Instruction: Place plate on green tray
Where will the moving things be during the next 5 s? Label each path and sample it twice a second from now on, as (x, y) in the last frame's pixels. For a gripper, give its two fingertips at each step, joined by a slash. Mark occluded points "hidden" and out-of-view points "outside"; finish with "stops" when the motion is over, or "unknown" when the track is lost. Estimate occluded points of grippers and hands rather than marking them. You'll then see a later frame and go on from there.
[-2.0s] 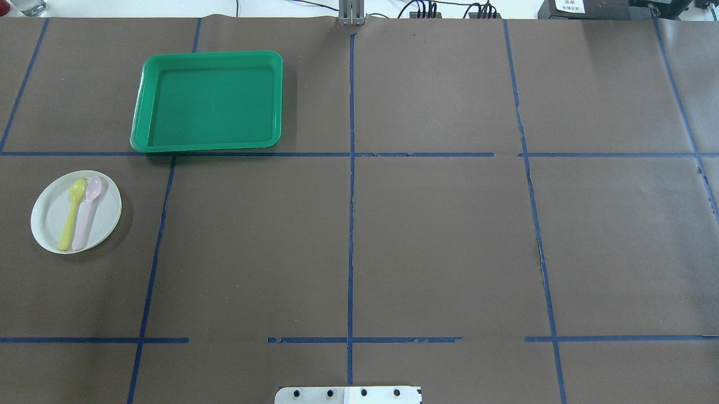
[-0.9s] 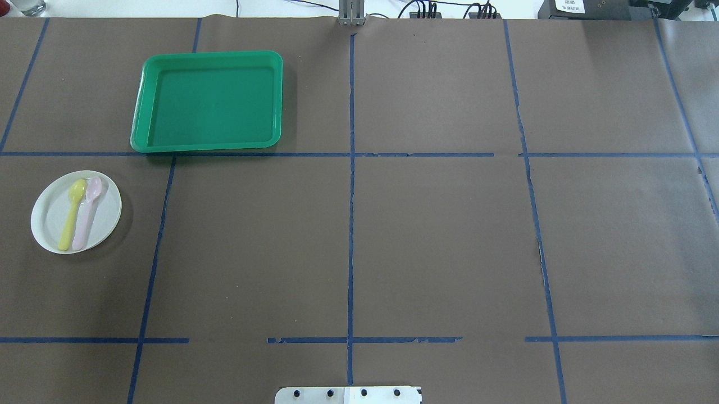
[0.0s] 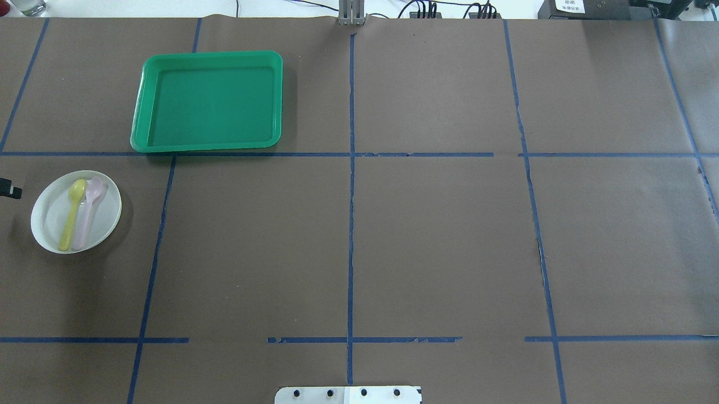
white plate: (75, 212) (75, 212) (75, 212) (75, 212) (75, 212) (78, 215) (75, 224) (67, 228) (82, 198) (138, 128) (172, 100)
yellow spoon: (72, 212) (72, 212) (72, 212) (72, 212) (72, 212) (74, 215) (72, 224) (64, 228) (78, 199) (130, 131) (164, 103)
pink spoon: (86, 211) (86, 211) (86, 211) (86, 211) (86, 211) (89, 214) (90, 224) (83, 228) (97, 198) (151, 128) (184, 100)
black robot gripper: (21, 193)/(17, 195) (34, 198)/(29, 200) (47, 203)/(40, 204) (51, 205)/(44, 206) (53, 208)/(47, 209) (51, 214)/(47, 214) (41, 219)/(39, 220) (32, 220)/(30, 222) (46, 192)/(44, 194) (99, 128)/(97, 130) (133, 103)/(131, 105)

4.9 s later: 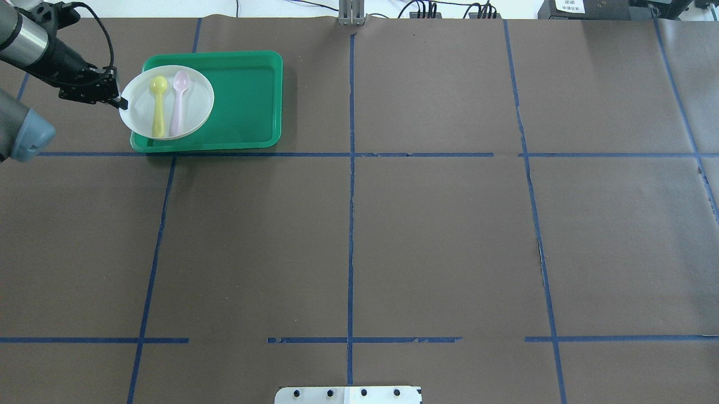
white plate: (166, 102) (186, 96) (196, 97) (206, 105) stops
yellow spoon: (158, 104) (178, 98) (189, 100) (201, 108) stops
pink spoon: (179, 102) (196, 93) (206, 95) (216, 102) stops
black robot gripper: (127, 103)/(125, 105) (150, 103)/(147, 105) (162, 107)/(160, 109) (174, 110)/(164, 117) (173, 97)/(146, 114) (113, 74)/(73, 84) outside outside outside outside outside

